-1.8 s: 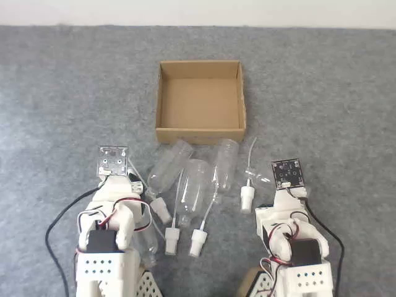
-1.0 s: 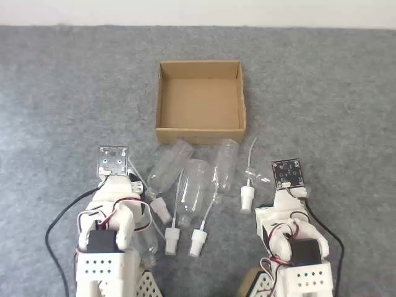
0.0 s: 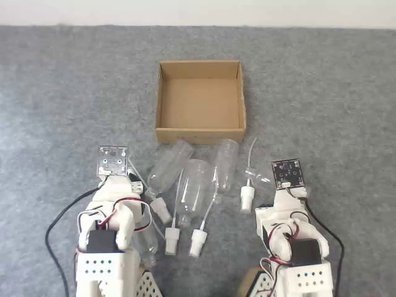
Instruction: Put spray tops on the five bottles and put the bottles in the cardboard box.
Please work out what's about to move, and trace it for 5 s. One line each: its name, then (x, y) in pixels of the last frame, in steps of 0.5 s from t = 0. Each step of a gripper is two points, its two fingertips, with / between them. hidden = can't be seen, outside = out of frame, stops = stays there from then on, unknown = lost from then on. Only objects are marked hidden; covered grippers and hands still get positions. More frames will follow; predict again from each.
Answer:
left gripper: (124, 170)/(131, 168) (124, 170)/(131, 168) (124, 170)/(131, 168) (117, 166)/(123, 164) (110, 162)/(116, 160) stops
right gripper: (262, 204)/(271, 204) (262, 204)/(271, 204) (262, 204)/(271, 204) (264, 196)/(272, 196) (266, 188)/(273, 187) (269, 176)/(277, 173) (278, 157)/(290, 152) (265, 166)/(282, 156) (255, 175)/(275, 160) (252, 182)/(273, 165) (257, 188)/(274, 167)

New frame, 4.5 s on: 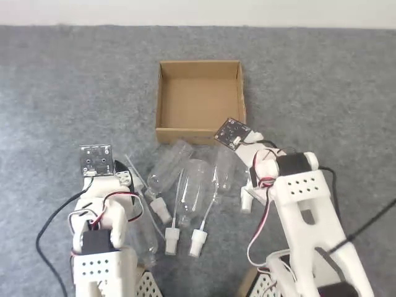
clear plastic bottle: (272, 182) hidden hidden hidden hidden (260, 174) (250, 163) (243, 155) (244, 155) (252, 153) (259, 152)
white spray top with tube: (248, 184) (248, 184) (248, 184) (247, 184) (251, 186) (257, 189) (257, 189) (257, 189) hidden hidden hidden
left gripper: (110, 162)/(116, 160) (110, 162)/(116, 160) (110, 162)/(116, 160) (110, 162)/(116, 160) (110, 162)/(116, 160) (110, 162)/(116, 160) (110, 162)/(116, 160) (110, 162)/(116, 160) (110, 162)/(116, 160) (107, 160)/(122, 161) (105, 158)/(129, 161)
right gripper: (252, 182)/(273, 165) (257, 188)/(274, 167) (260, 192)/(272, 169) (261, 192)/(272, 170) (256, 188)/(269, 167) (249, 182)/(265, 162) (231, 170)/(255, 150) (218, 150)/(246, 134) (220, 152)/(249, 136) (230, 148)/(260, 136) (241, 144)/(271, 136)

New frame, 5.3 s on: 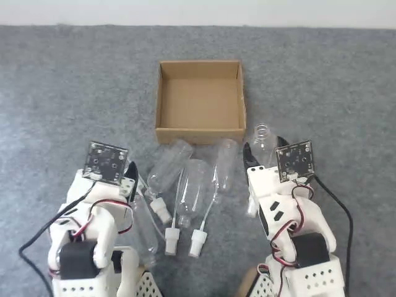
white spray top with tube: (143, 198) (143, 198) (143, 198) (143, 198) (140, 197) (135, 193) stops
clear plastic bottle: (144, 234) (144, 234) (144, 234) (144, 234) (133, 235) (112, 236) stops
left gripper: (104, 157)/(133, 161) (109, 167)/(137, 174) (114, 176)/(139, 183) (114, 180)/(139, 182) (118, 183)/(141, 182) (120, 178)/(143, 176) (117, 168)/(141, 166) (116, 165)/(140, 163) (116, 169)/(140, 166) (115, 173)/(140, 169) (119, 174)/(140, 170)

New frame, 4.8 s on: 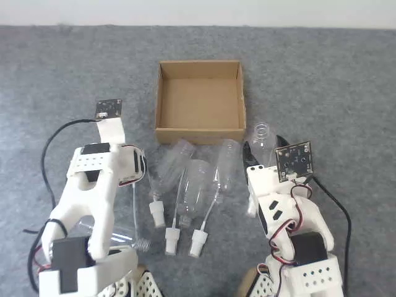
clear plastic bottle: (264, 151) (264, 151) (264, 151) (259, 152) (248, 157) (237, 162) (224, 162) (215, 165) (208, 168) (203, 171) (202, 171)
white spray top with tube: (134, 191) (133, 191) (130, 189) (124, 172) (113, 149) (101, 126) (92, 114) (100, 116) (113, 121) (125, 126) (140, 130)
left gripper: (115, 175)/(140, 171) (124, 171)/(140, 168) (126, 171)/(136, 169) (118, 152)/(130, 150) (104, 130)/(119, 126) (90, 107)/(108, 102) (75, 95)/(94, 88) (81, 99)/(101, 91) (92, 107)/(115, 99) (103, 114)/(128, 106) (119, 116)/(144, 110)
right gripper: (246, 140)/(277, 135) (246, 140)/(277, 135) (246, 140)/(277, 135) (241, 143)/(272, 135) (230, 150)/(258, 140) (218, 158)/(245, 145) (203, 156)/(229, 141) (194, 160)/(219, 143) (187, 165)/(212, 146) (182, 170)/(205, 149) (180, 172)/(203, 150)

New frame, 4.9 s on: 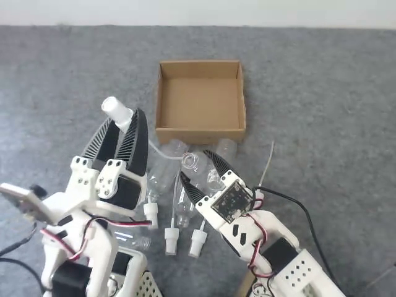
clear plastic bottle: (202, 171) (202, 171) (202, 171) (202, 171) (202, 171) (202, 171) (202, 171) (202, 171) (202, 171) (207, 166) (211, 164)
white spray top with tube: (135, 128) (158, 140) (169, 146) (180, 152) (186, 159) (190, 163) (190, 163) (191, 163) (191, 162) (198, 157) (206, 156)
left gripper: (114, 114)/(139, 108) (141, 120)/(165, 118) (153, 126)/(175, 125) (164, 131)/(185, 133) (169, 135)/(195, 140) (164, 134)/(195, 141) (146, 126)/(181, 131) (127, 124)/(162, 123) (132, 124)/(165, 122) (145, 126)/(177, 127) (162, 131)/(193, 136)
right gripper: (180, 171)/(203, 150) (179, 172)/(202, 150) (179, 172)/(202, 150) (179, 172)/(202, 150) (179, 172)/(202, 150) (179, 172)/(202, 150) (179, 172)/(202, 150) (179, 172)/(202, 150) (180, 171)/(203, 149) (185, 164)/(209, 143) (189, 163)/(213, 138)

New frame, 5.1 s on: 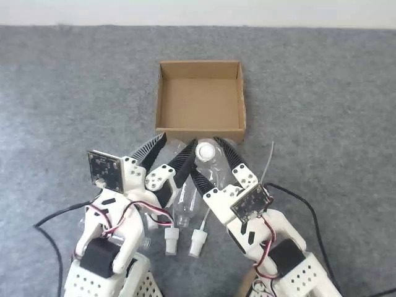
clear plastic bottle: (212, 163) (209, 163) (215, 160) (217, 160) (218, 166) (215, 150) (207, 128) (186, 105) (183, 86) (181, 73) (178, 69)
white spray top with tube: (208, 157) (207, 160) (214, 155) (215, 154) (215, 159) (213, 143) (205, 120) (182, 94) (181, 73) (179, 59) (176, 56)
left gripper: (165, 132)/(196, 138) (159, 130)/(190, 134) (121, 123)/(153, 122) (88, 132)/(118, 124) (87, 142)/(116, 133) stops
right gripper: (189, 163)/(214, 137) (187, 160)/(212, 138) (194, 155)/(220, 136) (196, 153)/(222, 135) (198, 161)/(223, 143) (194, 145)/(221, 126) (184, 122)/(213, 102) (167, 99)/(194, 83) (167, 82)/(194, 70) (166, 69)/(193, 60) (163, 62)/(190, 55)

